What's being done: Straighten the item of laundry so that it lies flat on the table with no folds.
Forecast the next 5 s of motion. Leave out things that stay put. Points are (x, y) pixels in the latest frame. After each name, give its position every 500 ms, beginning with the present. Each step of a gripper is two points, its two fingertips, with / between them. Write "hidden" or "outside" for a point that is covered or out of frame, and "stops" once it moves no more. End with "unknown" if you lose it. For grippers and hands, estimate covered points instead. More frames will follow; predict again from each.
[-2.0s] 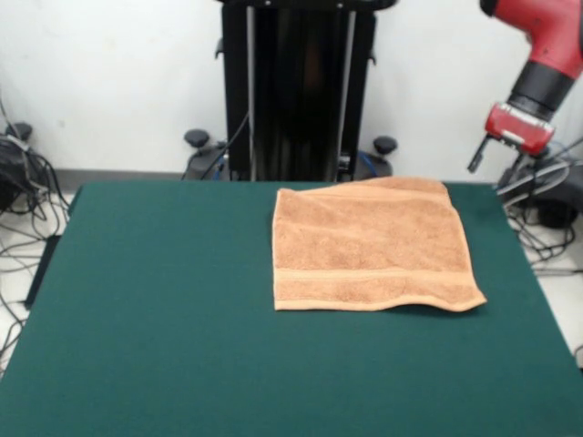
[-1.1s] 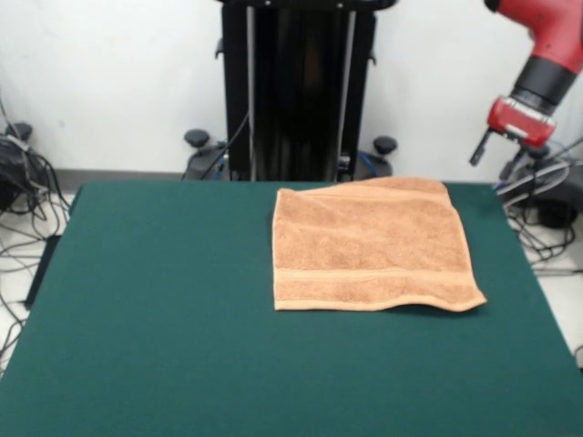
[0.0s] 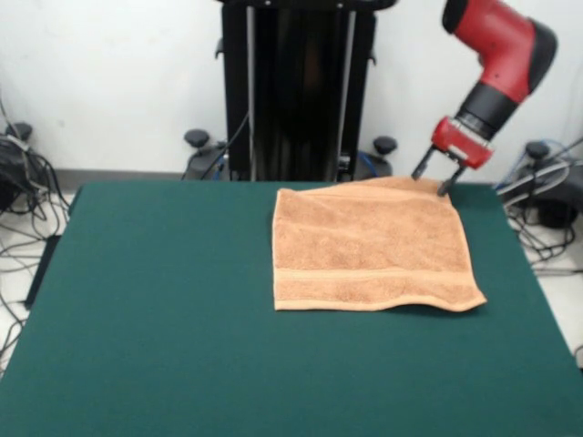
red and black robot gripper: (414, 177)/(441, 193) (413, 184)/(439, 201) (420, 191)/(447, 209) (418, 211)/(445, 228) (416, 227)/(444, 239) (415, 237)/(443, 241) stops

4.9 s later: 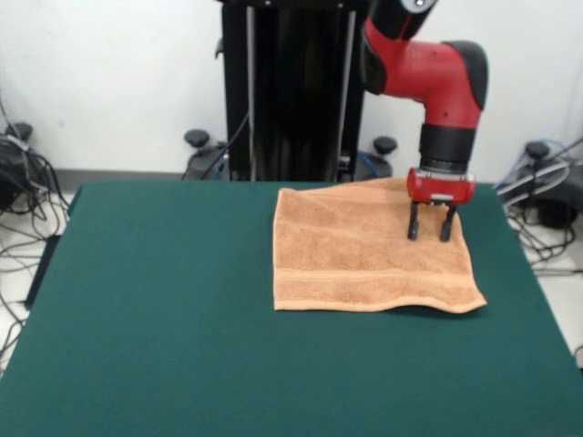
red and black robot gripper: (412, 239)/(445, 240) (412, 239)/(444, 240) (420, 239)/(440, 239) (424, 239)/(438, 239) stops

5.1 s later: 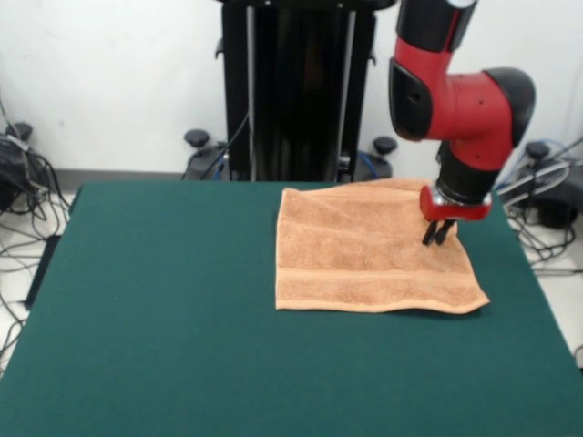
orange towel: (375, 247) (375, 247) (375, 247) (375, 247) (376, 247) (376, 249) (380, 258) (403, 283) (447, 329) (456, 324) (455, 317)
red and black robot gripper: (425, 243)/(438, 243) (425, 243)/(438, 243) (425, 244)/(438, 244) (425, 244)/(438, 244) (426, 244)/(438, 244) (426, 246)/(439, 245) (435, 258)/(447, 257) (458, 290)/(472, 288) (516, 339)/(531, 337) (524, 322)/(538, 320) (518, 315)/(533, 313)

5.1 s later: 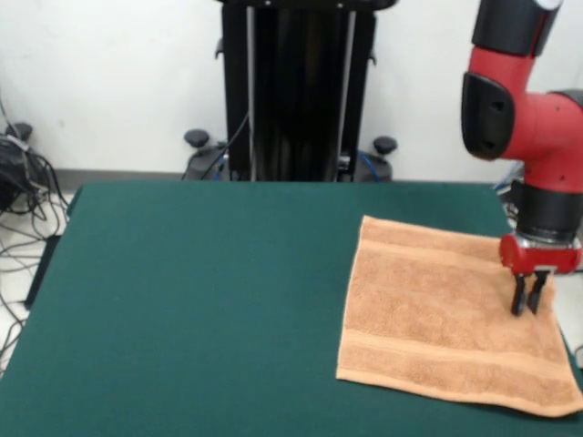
orange towel: (455, 316) (455, 316) (451, 313) (440, 304) (431, 299) (433, 298) (436, 299) stops
red and black robot gripper: (516, 314)/(532, 312) (499, 314)/(533, 314) (481, 302)/(519, 303) (451, 266)/(490, 270) (441, 250)/(479, 255) (455, 250)/(492, 254) (477, 248)/(513, 252) (486, 249)/(524, 254) (475, 260)/(513, 265) (474, 265)/(511, 269) (476, 266)/(514, 269)

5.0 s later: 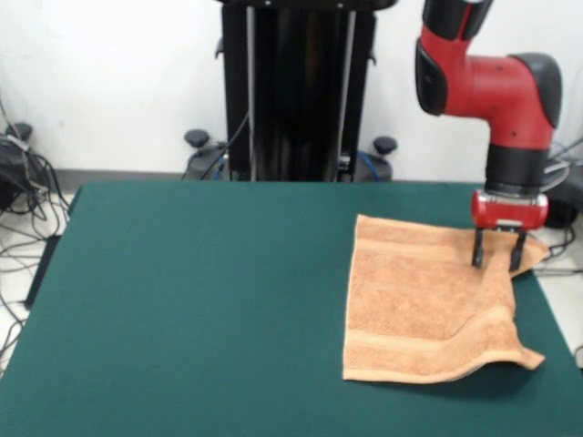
red and black robot gripper: (476, 266)/(514, 269) (486, 262)/(522, 266) (499, 258)/(537, 263) (515, 259)/(555, 262) (503, 265)/(544, 269) (477, 275)/(519, 280) (465, 278)/(506, 283) (457, 278)/(498, 282) (429, 284)/(469, 285) (406, 293)/(446, 295) (405, 294)/(442, 296)

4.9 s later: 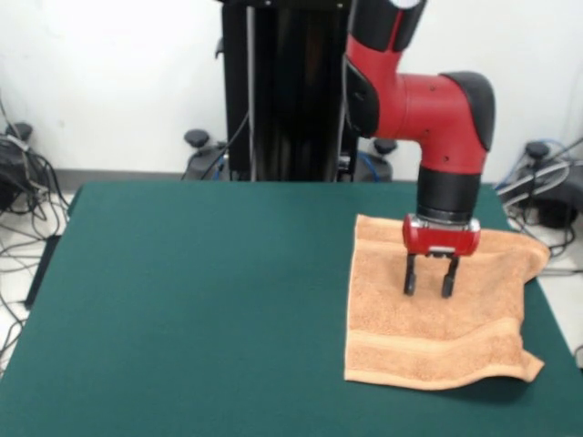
red and black robot gripper: (409, 294)/(446, 296) (388, 295)/(425, 298) (370, 298)/(408, 301) (362, 305)/(399, 308) (338, 304)/(376, 310) (325, 310)/(363, 316) (325, 319)/(362, 321) (325, 321)/(362, 322) (324, 326)/(362, 322) (324, 330)/(362, 323) (325, 330)/(362, 325)

